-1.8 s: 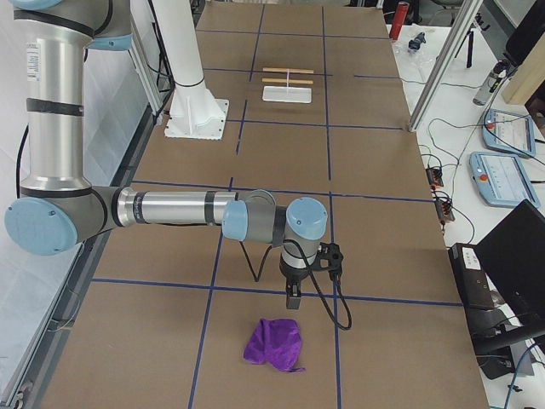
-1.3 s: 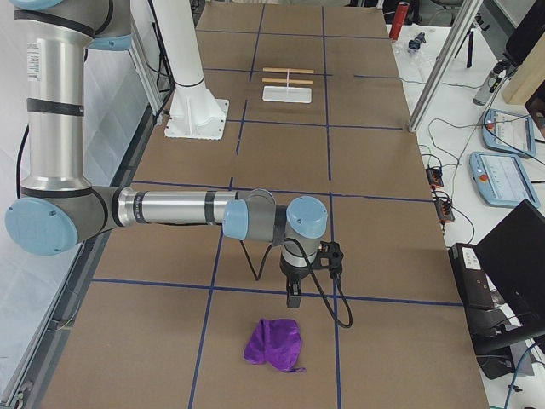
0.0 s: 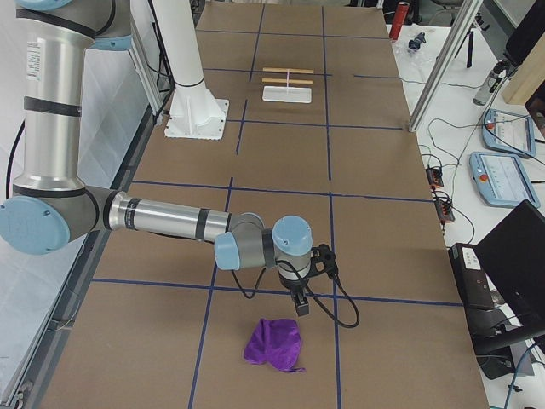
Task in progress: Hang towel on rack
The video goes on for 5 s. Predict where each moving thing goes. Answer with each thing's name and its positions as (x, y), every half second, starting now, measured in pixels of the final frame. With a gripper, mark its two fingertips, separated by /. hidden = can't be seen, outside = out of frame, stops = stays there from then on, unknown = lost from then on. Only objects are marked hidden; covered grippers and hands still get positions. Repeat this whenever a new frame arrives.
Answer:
purple towel: (274, 343) (274, 343) (274, 343) (274, 343) (278, 341) (282, 339) (286, 337) (291, 301) (306, 265) (324, 230) (323, 191)
robot's left gripper: outside outside outside outside outside outside outside outside outside (342, 1)/(338, 5) (332, 25)/(336, 24)
robot's right gripper: (291, 280)/(300, 309) (273, 294)/(285, 320) (262, 314)/(273, 333) (252, 325)/(263, 342) (257, 330)/(262, 336) (274, 326)/(274, 326) (281, 318)/(281, 318) (294, 286)/(294, 286) (319, 241)/(320, 242) (330, 208)/(330, 208) (326, 169)/(327, 169)

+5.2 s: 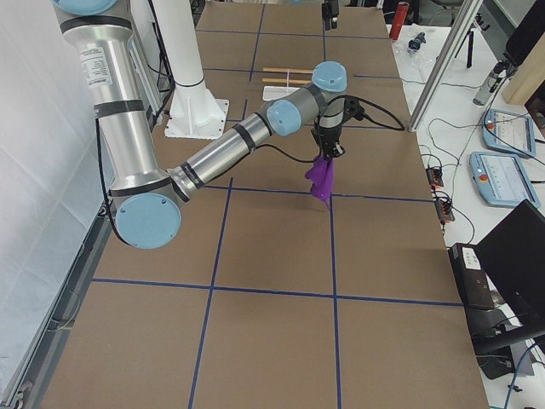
purple towel: (321, 178) (321, 148) (313, 127) (303, 109) (302, 104) (302, 100) (301, 98) (301, 97) (301, 98) (302, 103) (304, 109)
robot's left gripper: (328, 32)/(333, 31) (316, 60)/(329, 59) (309, 79)/(324, 80) (309, 85)/(323, 88) (305, 88)/(319, 90) (300, 91)/(314, 93) (303, 93)/(308, 94) (304, 93)/(308, 94) (306, 93)/(306, 93) (306, 90)/(306, 90) (305, 85)/(305, 85)
robot's right gripper: (327, 157)/(327, 157) (325, 125)/(325, 125) (314, 103)/(314, 103) (304, 86)/(304, 86) (302, 82)/(302, 82) (303, 78)/(303, 78) (302, 76)/(302, 76) (302, 76)/(302, 76) (302, 77)/(302, 77) (300, 79)/(303, 81) (294, 90)/(306, 100)

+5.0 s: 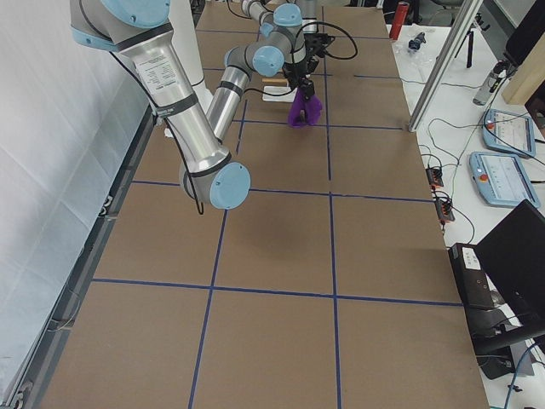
purple towel: (304, 109) (302, 100) (300, 90) (298, 83) stops
robot's left gripper: (304, 85)/(305, 85) (304, 71)/(305, 71) (304, 61)/(305, 61) (301, 57)/(301, 57) (300, 56)/(300, 57) (301, 54)/(302, 57) (309, 37)/(306, 44) (321, 6)/(314, 15) outside outside outside/(300, 1)
robot's right gripper: (294, 90)/(306, 101) (311, 122)/(323, 135) (333, 157)/(349, 171) (339, 183)/(357, 199) (338, 196)/(357, 212) (336, 210)/(354, 229) (327, 235)/(343, 259) (309, 258)/(319, 286) (303, 270)/(309, 300) stops

